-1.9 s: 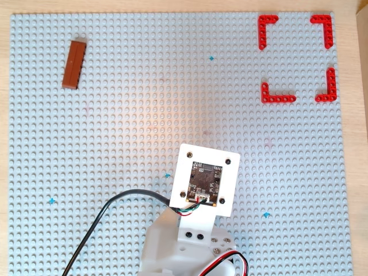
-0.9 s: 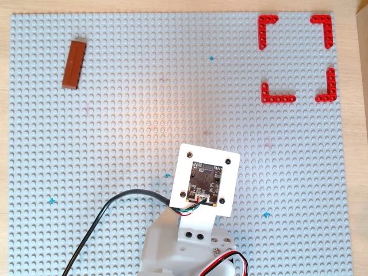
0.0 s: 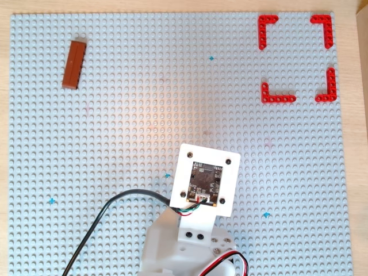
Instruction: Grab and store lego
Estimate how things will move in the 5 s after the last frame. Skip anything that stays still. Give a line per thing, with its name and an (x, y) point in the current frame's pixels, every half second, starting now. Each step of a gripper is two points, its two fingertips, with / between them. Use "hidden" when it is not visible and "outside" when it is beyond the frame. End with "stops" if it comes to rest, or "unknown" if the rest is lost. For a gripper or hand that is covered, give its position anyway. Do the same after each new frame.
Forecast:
white robot gripper: (195, 216)/(187, 215) (169, 197)/(161, 196) (126, 143)/(115, 141) (80, 63)/(49, 63) (86, 63)/(41, 69) (88, 68)/(44, 72) (87, 71)/(45, 73) (80, 67)/(59, 66) (74, 59)/(58, 57) (70, 36)/(52, 34) (136, 23)/(117, 24)

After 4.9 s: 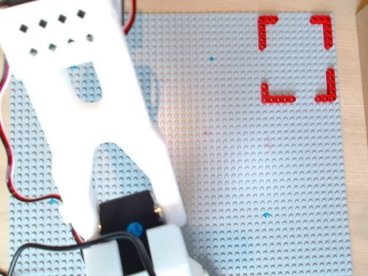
white robot gripper: (113, 25)/(94, 25) (227, 14)/(209, 18) (271, 31)/(253, 36) (315, 49)/(297, 54) (311, 62)/(294, 67) (311, 62)/(290, 70) (310, 53)/(285, 61) (290, 79)/(265, 83) (239, 174)/(222, 173) (192, 244)/(183, 244) (191, 238)/(182, 237)

